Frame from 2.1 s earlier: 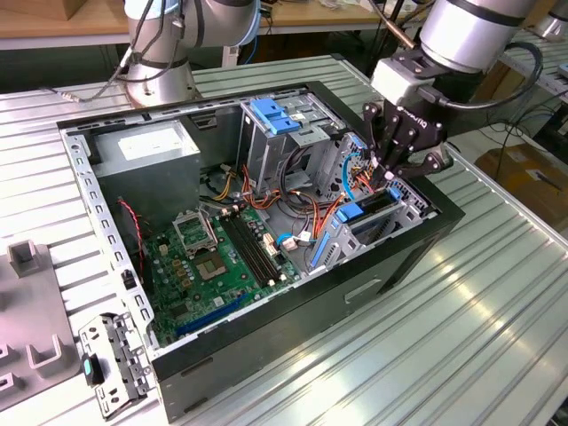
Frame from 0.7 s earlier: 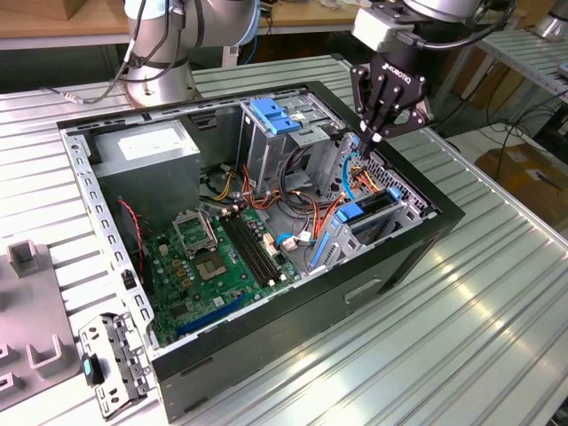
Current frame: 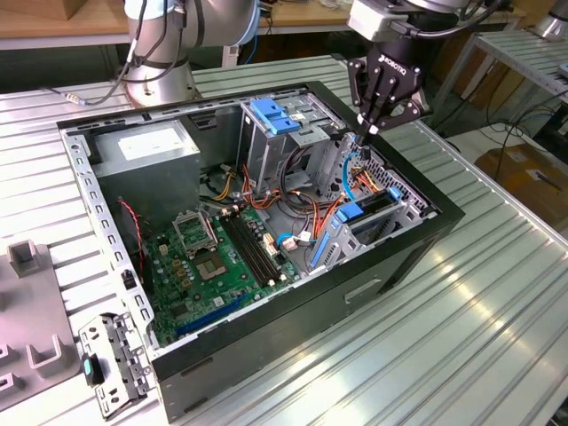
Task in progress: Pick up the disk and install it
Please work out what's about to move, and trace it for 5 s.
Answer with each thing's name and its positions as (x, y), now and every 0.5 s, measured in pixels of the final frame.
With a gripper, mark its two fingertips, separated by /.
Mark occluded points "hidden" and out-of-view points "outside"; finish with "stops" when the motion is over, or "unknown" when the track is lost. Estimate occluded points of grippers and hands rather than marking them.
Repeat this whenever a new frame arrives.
gripper: (363, 141)/(364, 142) (363, 142)/(363, 142) (360, 141)/(370, 149) (366, 147)/(377, 154) (362, 146)/(372, 153) (360, 150)/(370, 157) (361, 151)/(368, 157) (363, 153)/(366, 155) (363, 153)/(368, 157) (368, 159)/(371, 161) (366, 165)/(369, 167)

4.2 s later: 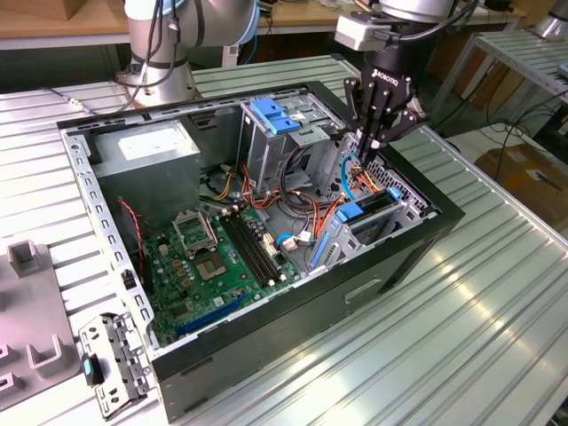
blue SATA cable: (349, 173) (349, 175) (348, 176) (348, 178) (348, 180) (348, 181) (349, 183) stops
gripper: (363, 154)/(370, 159) (368, 162)/(371, 164) (365, 166)/(368, 168) (365, 169)/(368, 171) (366, 172)/(370, 174) (362, 175)/(365, 177) (363, 180)/(366, 182) (366, 186)/(370, 189) stops

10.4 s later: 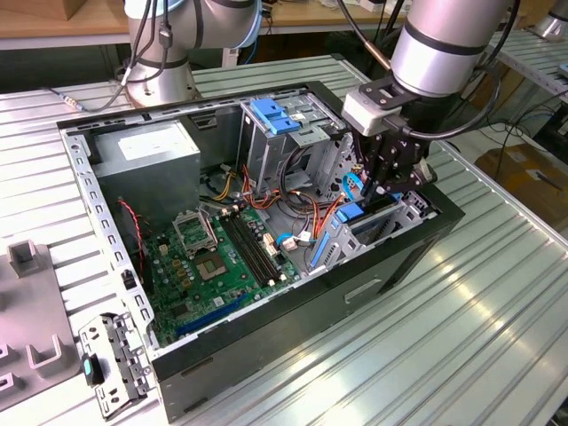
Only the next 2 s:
gripper: (371, 193)/(374, 196) (370, 193)/(374, 197) (373, 183)/(380, 190) (377, 181)/(381, 185) (379, 183)/(379, 183)

